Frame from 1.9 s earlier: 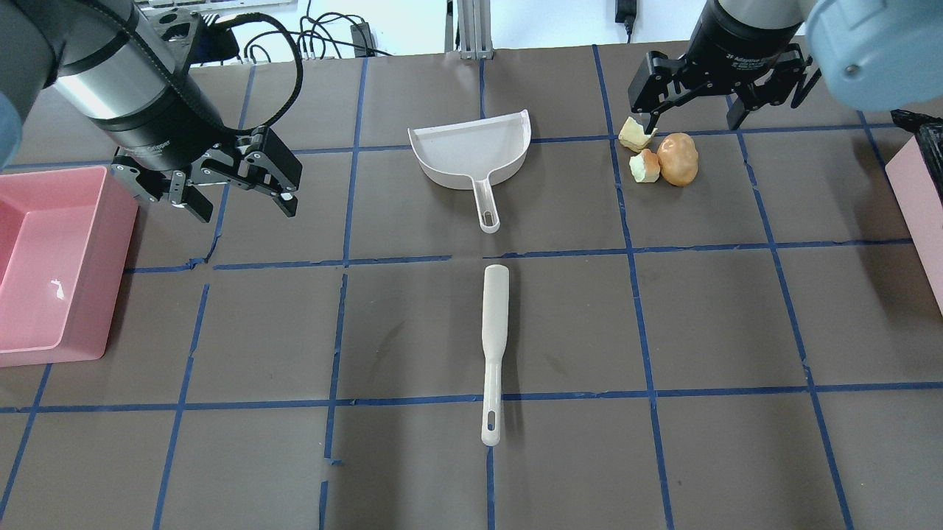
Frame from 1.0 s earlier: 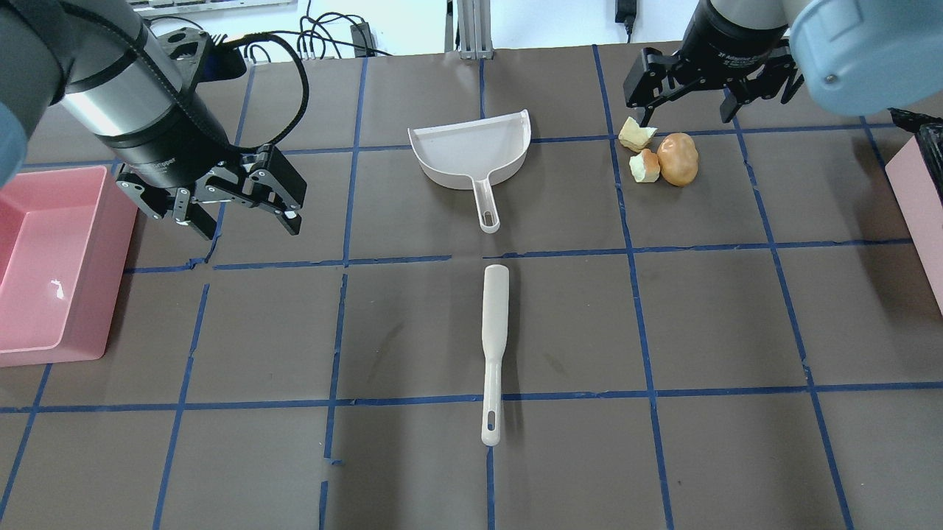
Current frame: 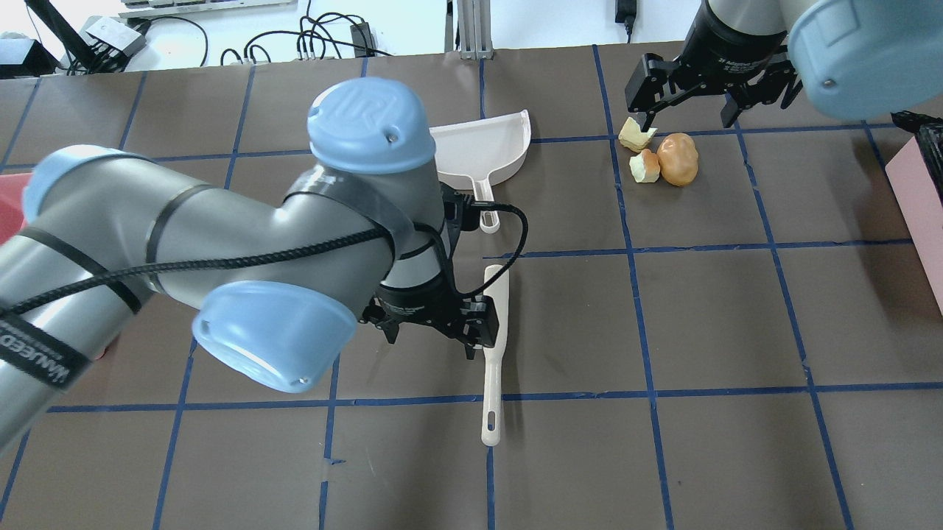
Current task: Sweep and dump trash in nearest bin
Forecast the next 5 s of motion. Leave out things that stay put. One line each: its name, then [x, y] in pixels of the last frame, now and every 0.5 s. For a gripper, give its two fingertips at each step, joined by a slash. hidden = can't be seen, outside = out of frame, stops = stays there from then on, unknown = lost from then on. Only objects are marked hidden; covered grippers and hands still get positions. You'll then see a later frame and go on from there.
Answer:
white hand brush: [495, 347] [495, 347] [495, 347] [496, 347] [502, 347] [507, 346] [508, 329] [483, 301] [431, 247] [335, 180] [296, 139]
robot's left gripper: [398, 336]/[469, 350] [453, 369]/[516, 385] [471, 388]/[530, 408] [470, 395]/[527, 415] [469, 392]/[521, 410] [484, 399]/[501, 404] [486, 387]/[503, 393] [462, 355]/[479, 359] [423, 312]/[442, 313] [315, 232]/[333, 232] [269, 203]/[288, 204]
robot's right gripper: [644, 125]/[720, 122] [648, 127]/[724, 124] [649, 123]/[724, 120] [649, 122]/[724, 118] [647, 126]/[721, 122] [647, 126]/[721, 122] [647, 127]/[721, 123] [644, 128]/[718, 124] [638, 140]/[711, 134] [611, 155]/[682, 147] [533, 181]/[595, 165]

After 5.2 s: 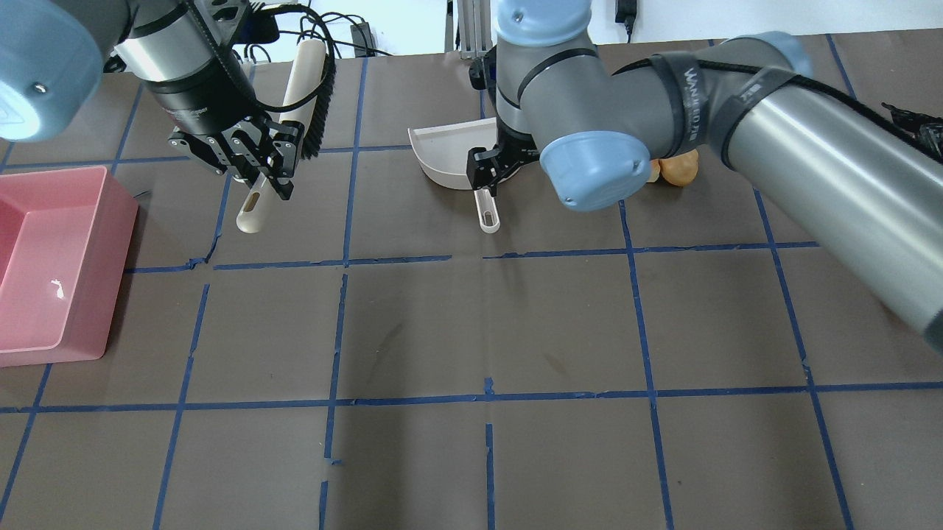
white hand brush: [292, 127] [283, 137] [284, 158] stops
white dustpan: [473, 156] [473, 156] [473, 156] [473, 156] [473, 156] [473, 156] [473, 156] [477, 154] [504, 138] [531, 121] [570, 108]
robot's left gripper: [267, 193]/[288, 193] [256, 205]/[277, 207] [255, 221]/[276, 223] [253, 222]/[275, 224] [251, 222]/[273, 224] stops
robot's right gripper: [497, 190]/[555, 171] [477, 200]/[531, 183] [466, 211]/[519, 199] [460, 214]/[513, 210] [463, 221]/[508, 218] [472, 218]/[506, 215] [472, 217]/[505, 213] [479, 216]/[498, 214] [481, 209]/[499, 207] [514, 179]/[533, 175] [621, 155]/[640, 147]

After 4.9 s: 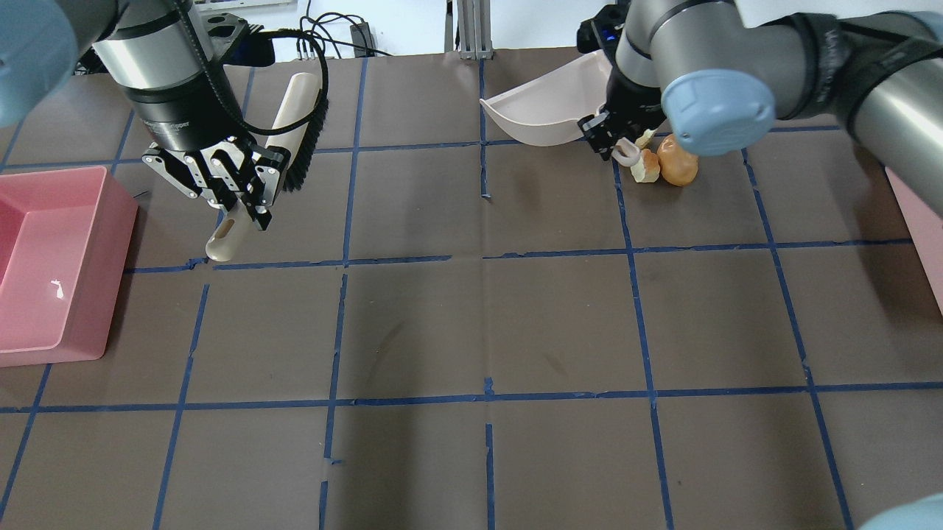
white hand brush: [276, 158] [310, 158] [359, 157] [436, 150] [513, 143] [575, 149] [602, 176] [612, 187] [620, 193] [634, 197] [642, 198]
white dustpan: [554, 107] [670, 114] [748, 124] [759, 141] [769, 158] [773, 164] [763, 154] [757, 157] [754, 161] stops
robot's left gripper: [244, 220]/[266, 223] [254, 217]/[276, 219] [351, 222]/[372, 225] [438, 206]/[458, 211] [518, 173]/[536, 177] [566, 194]/[582, 195] [604, 224]/[619, 224] [617, 230]/[631, 228] [632, 237]/[646, 235] [653, 240]/[667, 235] [662, 241]/[676, 235]
robot's right gripper: [604, 156]/[623, 149] [757, 147]/[773, 135] [879, 155]/[889, 140] [911, 147]/[910, 130] [911, 139]/[904, 122] [889, 143]/[883, 128] [872, 144]/[869, 129] [863, 147]/[860, 131] [862, 147]/[857, 132] stops

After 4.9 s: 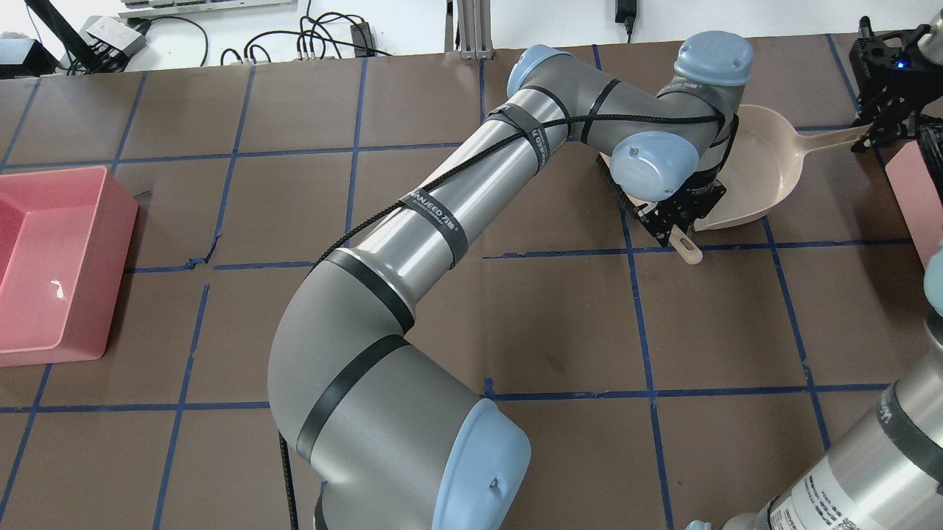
white hand brush: [641, 199] [649, 193] [657, 193] [657, 195] [655, 195] [653, 191] [650, 187] stops
robot's left gripper: [662, 241]/[676, 235] [660, 238]/[674, 233] [659, 240]/[675, 237] [658, 243]/[673, 240] [659, 243]/[673, 239] [660, 235]/[674, 230] [657, 230]/[671, 226] [649, 227]/[663, 224] [641, 223]/[655, 220] [638, 226]/[653, 223] [646, 229]/[661, 226]

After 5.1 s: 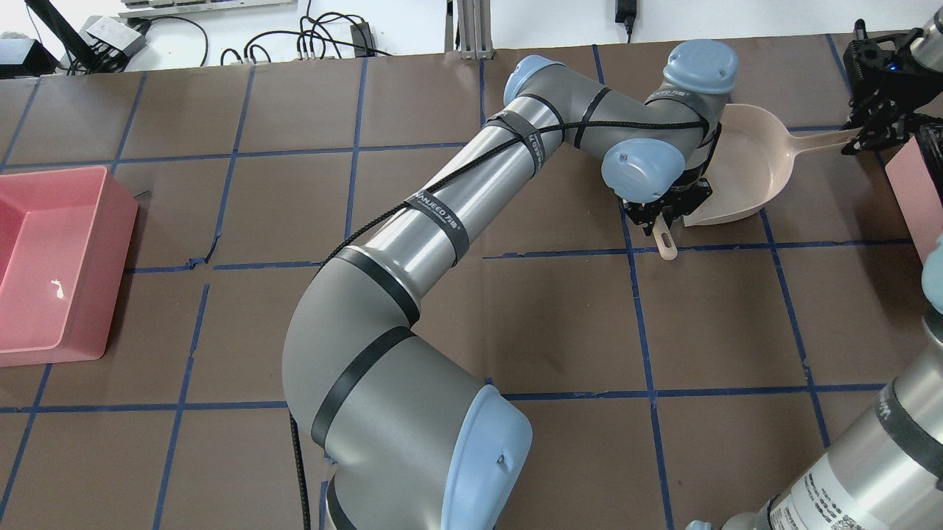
white hand brush: [645, 184] [654, 184] [663, 184] [699, 187] [725, 194] [729, 180] [653, 141] [613, 146] [614, 152] [644, 166] [684, 190]
white dustpan: [743, 160] [741, 162] [740, 163] [740, 163] [740, 163] [740, 163] [736, 163] [724, 160] stops
robot's left gripper: [647, 230]/[662, 227] [647, 233]/[662, 230] [645, 236]/[661, 236] [671, 234]/[687, 237] [684, 238]/[699, 245] [690, 228]/[707, 235] [634, 185]/[651, 185] [620, 192]/[635, 188] [617, 198]/[632, 195] [626, 213]/[642, 212] [660, 239]/[675, 240]
robot's right gripper: [847, 151]/[843, 136] [847, 152]/[843, 137] [845, 155]/[841, 140] [844, 155]/[840, 141] [844, 156]/[840, 141] [844, 156]/[840, 141] [843, 156]/[839, 141] [823, 152]/[819, 138] stops

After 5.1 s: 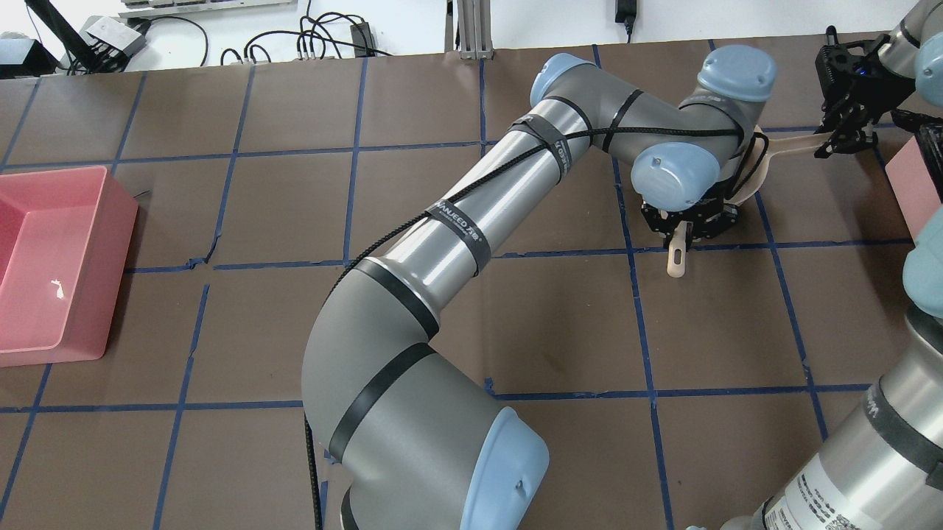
white hand brush: [690, 193] [722, 198] [717, 185] [620, 201] [527, 291] [499, 346] [495, 346] [489, 342] [485, 348] stops
white dustpan: [719, 160] [719, 160] [719, 160] [718, 158] [714, 149] [719, 134] [756, 97] [829, 63] [902, 43] hidden hidden
round brown bun: hidden hidden hidden [725, 144] [719, 135] [725, 121] [768, 88] [849, 56] [936, 44] hidden hidden
pale bread wedge: hidden hidden [675, 141] hidden [673, 127] [679, 109] [718, 69] [798, 27] [902, 14] hidden hidden
bread chunk with orange crust: hidden hidden hidden [706, 184] [700, 176] [702, 161] [734, 126] [803, 94] [890, 72] hidden hidden
robot's left gripper: [665, 242]/[681, 244] [691, 246]/[707, 251] [682, 235]/[700, 239] [585, 254]/[603, 258] [493, 354]/[512, 357] [487, 402]/[505, 403] [483, 404]/[500, 404] [477, 401]/[495, 401] [474, 407]/[492, 407] [472, 409]/[492, 409] [467, 412]/[496, 412]
robot's right gripper: [819, 155]/[816, 141] [820, 155]/[817, 140] [820, 155]/[816, 140] [820, 153]/[817, 139] [813, 151]/[811, 136] [819, 143]/[818, 128] [866, 120]/[868, 104] [942, 103]/outside outside outside outside

